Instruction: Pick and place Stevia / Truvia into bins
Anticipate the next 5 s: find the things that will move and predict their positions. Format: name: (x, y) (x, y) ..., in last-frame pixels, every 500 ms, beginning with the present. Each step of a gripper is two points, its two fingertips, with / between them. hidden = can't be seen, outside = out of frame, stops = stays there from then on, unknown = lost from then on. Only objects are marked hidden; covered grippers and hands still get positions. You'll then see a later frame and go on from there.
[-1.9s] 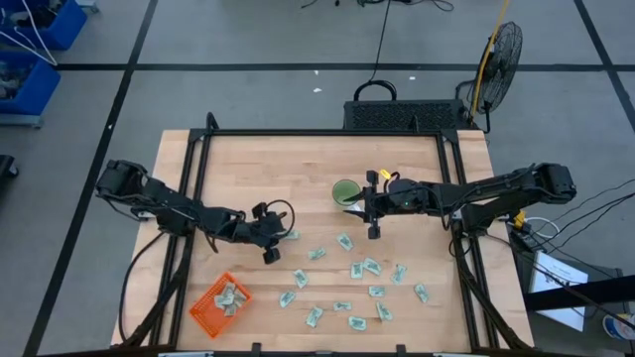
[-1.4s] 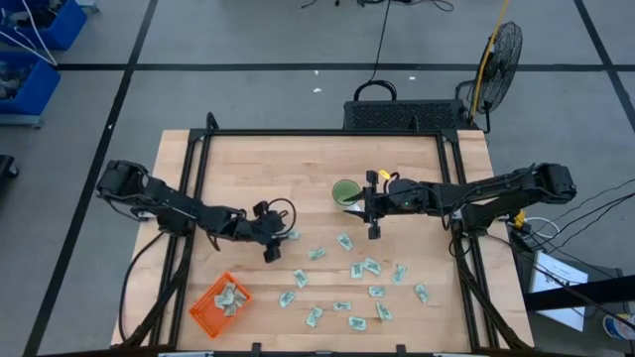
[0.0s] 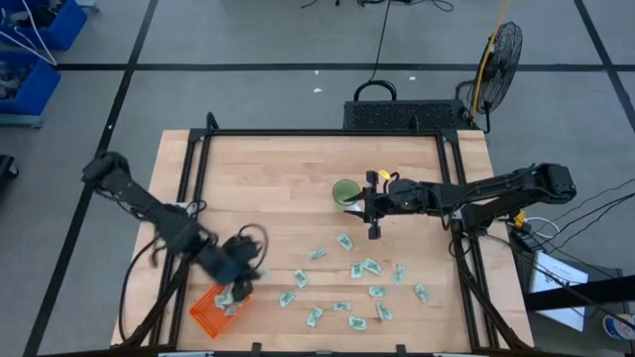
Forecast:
orange plastic basket: (220, 304) (220, 304) (220, 304) (220, 304) (220, 304) (220, 304) (220, 304) (226, 299) (233, 292) stops
green sweetener packet: (260, 273) (249, 281) (239, 290) (232, 296) hidden hidden hidden (234, 294) (241, 286) stops
robot's left gripper: (260, 278)/(260, 279) (223, 310)/(225, 311) (217, 299)/(219, 300) (215, 296)/(217, 297) (219, 293)/(221, 295) (226, 287)/(228, 290) (223, 292)/(231, 302) (244, 279)/(250, 286) (269, 263)/(271, 273) (294, 209)/(298, 219) (294, 198)/(298, 207)
robot's right gripper: (343, 209)/(343, 201) (344, 210)/(344, 201) (344, 209)/(344, 201) (344, 209)/(344, 201) (344, 209)/(344, 201) (343, 209)/(343, 200) (338, 201)/(338, 192) (338, 203)/(338, 194) (352, 247)/(349, 239) (347, 243)/(347, 235) (347, 244)/(347, 240)

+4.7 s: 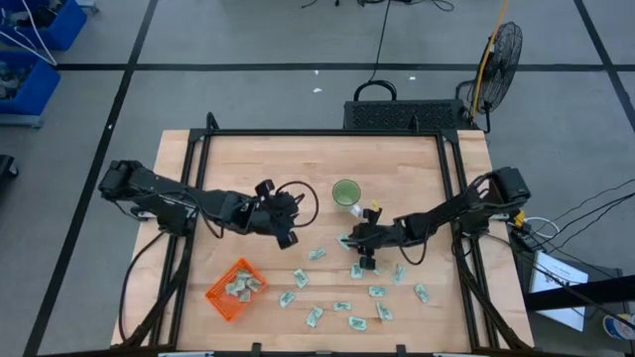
green sweetener packet: (344, 241) (343, 241) (299, 249) (255, 261) (252, 295) (258, 306) (261, 313) (261, 313) hidden hidden hidden
robot's left gripper: (294, 203)/(298, 213) (291, 197)/(295, 207) (280, 187)/(285, 197) (263, 159)/(270, 168) (261, 161)/(268, 170) (263, 168)/(269, 178) (266, 213)/(270, 222) (271, 297)/(270, 308) (264, 303)/(263, 314) stops
robot's right gripper: (347, 245)/(348, 238) (346, 245)/(346, 245) (308, 248)/(308, 248) (261, 264)/(261, 264) (258, 289)/(255, 282) (270, 297)/(265, 289) (280, 287)/(275, 280) (308, 245)/(306, 237) (322, 226)/(321, 217) stops

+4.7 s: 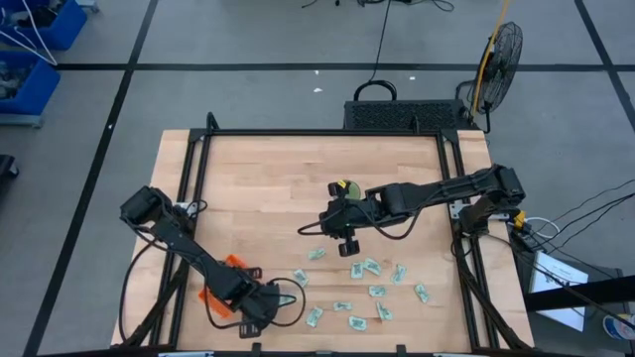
robot's left gripper: (260, 303)/(259, 314) (266, 299)/(263, 310) (265, 305)/(260, 315) (266, 302)/(265, 303) (248, 268)/(248, 268) (224, 279)/(224, 280) (230, 272)/(231, 282) (280, 277)/(281, 286) (285, 283)/(285, 292) (290, 290)/(288, 299) (283, 285)/(283, 286)
robot's right gripper: (325, 225)/(324, 216) (325, 225)/(324, 216) (325, 225)/(324, 216) (324, 225)/(323, 216) (329, 225)/(328, 217) (346, 234)/(345, 226) (345, 235)/(344, 227) (357, 233)/(357, 225) stops

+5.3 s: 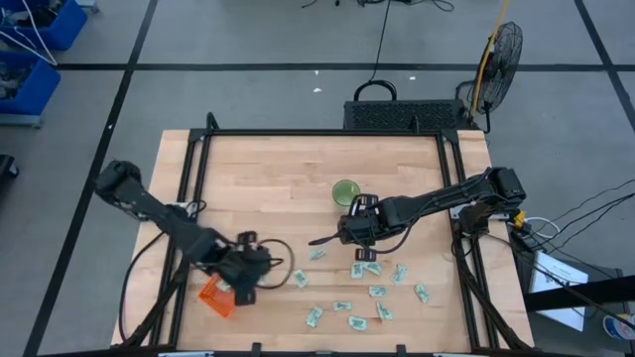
green sweetener packet: (301, 278) (301, 278) (301, 278) (301, 278) (301, 278) (302, 278) (303, 277) (278, 281) (244, 288) hidden hidden
robot's left gripper: (266, 273)/(266, 273) (227, 286)/(227, 287) (220, 287)/(222, 292) (254, 268)/(256, 276) (295, 268)/(293, 275) (300, 271)/(299, 279) (302, 272)/(300, 280) (288, 272)/(288, 272) (230, 293)/(230, 293) (221, 292)/(223, 298) (246, 268)/(247, 275)
robot's right gripper: (357, 233)/(357, 225) (354, 233)/(355, 226) (354, 233)/(355, 226) (345, 235)/(345, 227) (347, 242)/(346, 234) (346, 243)/(346, 235) (347, 243)/(346, 235) (347, 243)/(346, 235) (346, 243)/(345, 235) (342, 243)/(342, 235) (327, 254)/(325, 246)

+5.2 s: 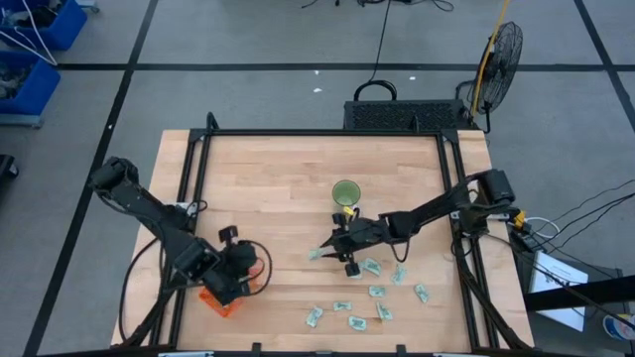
green sweetener packet: (316, 254) (317, 253) (313, 247) (303, 243) (301, 243) (301, 239) (294, 246) (287, 255) (247, 273) hidden hidden
robot's left gripper: (254, 256)/(256, 263) (279, 236)/(282, 242) (283, 233)/(286, 239) (290, 230)/(294, 235) (299, 231)/(302, 236) (300, 232)/(304, 237) (302, 235)/(302, 235) (287, 249)/(287, 249) (228, 274)/(228, 276) (240, 268)/(242, 273) (243, 264)/(243, 264)
robot's right gripper: (321, 256)/(320, 249) (321, 248)/(320, 242) (318, 249)/(318, 249) (303, 244)/(303, 244) (305, 239)/(305, 239) (305, 235)/(305, 235) (305, 236)/(305, 234) (307, 241)/(307, 236) stops

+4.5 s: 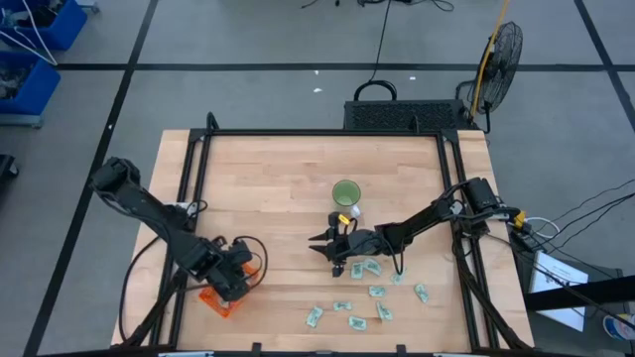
orange plastic basket: (228, 286) (231, 282) (251, 268) (267, 259) (276, 257) stops
green sweetener packet: hidden hidden hidden (258, 259) (270, 257) stops
green sweetener packet: (372, 266) (372, 266) (372, 266) (372, 266) (372, 266) hidden hidden (372, 266) (363, 266) (339, 263) (315, 258)
robot's left gripper: (240, 268)/(242, 273) (243, 264)/(243, 264) (267, 254)/(267, 255) (281, 244)/(282, 244) (295, 248)/(295, 248) (303, 232)/(304, 234) (311, 232)/(312, 234) (311, 232)/(312, 234) (312, 232)/(312, 234) (309, 209)/(310, 211) (297, 200)/(298, 202)
robot's right gripper: (309, 245)/(308, 239) (309, 245)/(308, 239) (309, 245)/(308, 239) (308, 243)/(308, 237) (326, 267)/(324, 261) (361, 271)/(360, 265) (373, 267)/(373, 262) (374, 270)/(373, 260) (370, 266)/(370, 265) (337, 249)/(337, 248) (286, 249)/(286, 249)

